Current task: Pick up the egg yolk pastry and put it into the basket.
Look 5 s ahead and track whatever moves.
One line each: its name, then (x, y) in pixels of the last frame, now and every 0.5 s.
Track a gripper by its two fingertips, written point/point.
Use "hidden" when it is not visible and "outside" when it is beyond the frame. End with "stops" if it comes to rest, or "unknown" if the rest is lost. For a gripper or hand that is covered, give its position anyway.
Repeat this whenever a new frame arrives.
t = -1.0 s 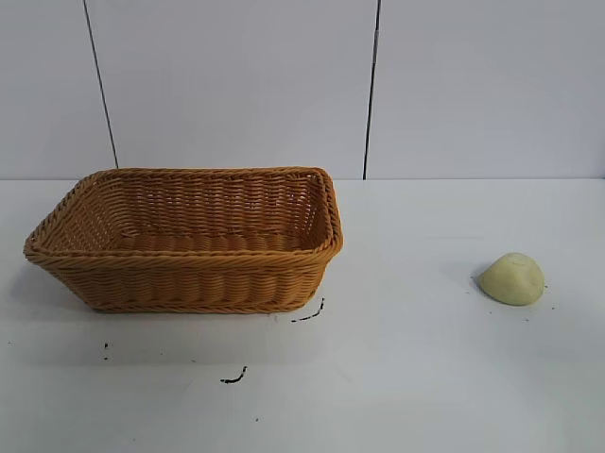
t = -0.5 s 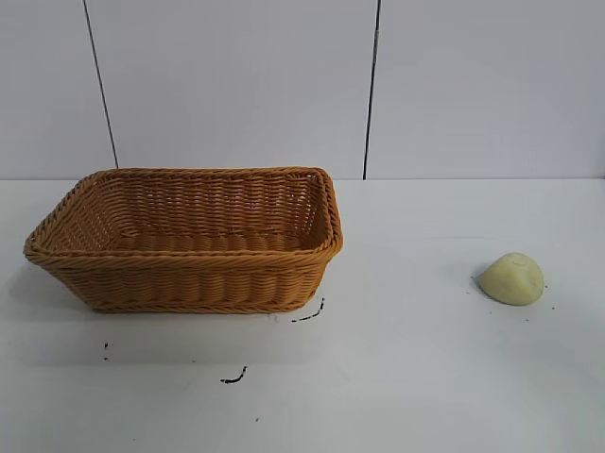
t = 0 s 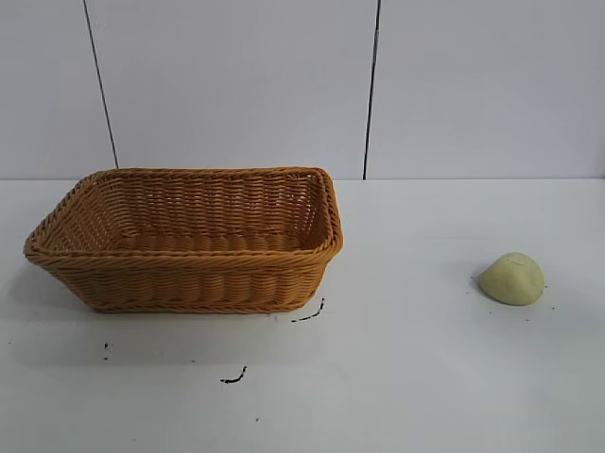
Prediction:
pale yellow egg yolk pastry: (511, 279) (511, 279) (511, 279) (511, 279) (511, 279) (511, 279) (513, 258) (498, 189) (470, 98) (355, 90) (265, 149)
black robot gripper: outside outside outside (488, 207)/(576, 212) (471, 260)/(557, 263) (474, 279)/(543, 281) (495, 265)/(531, 255) (482, 196)/(514, 185) (454, 103)/(487, 91) (340, 98)/(373, 82) (252, 155)/(281, 139)

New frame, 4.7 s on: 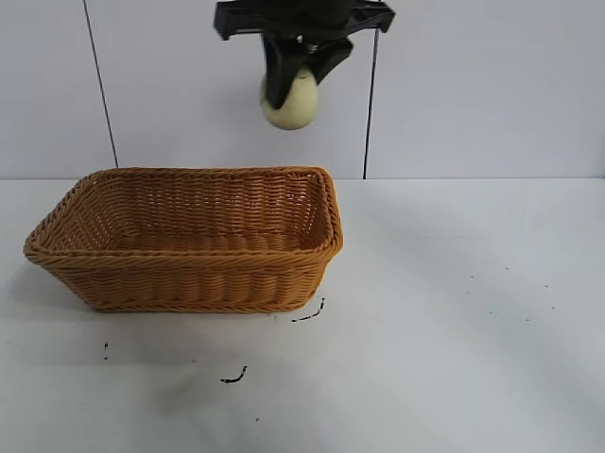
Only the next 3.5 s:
pale yellow egg yolk pastry: (289, 100) (246, 187) (219, 240) stops
black robot gripper: (275, 108)/(307, 91) (233, 192)/(261, 176) (197, 236)/(243, 220) (206, 165)/(277, 152) (314, 111)/(385, 104) outside outside outside

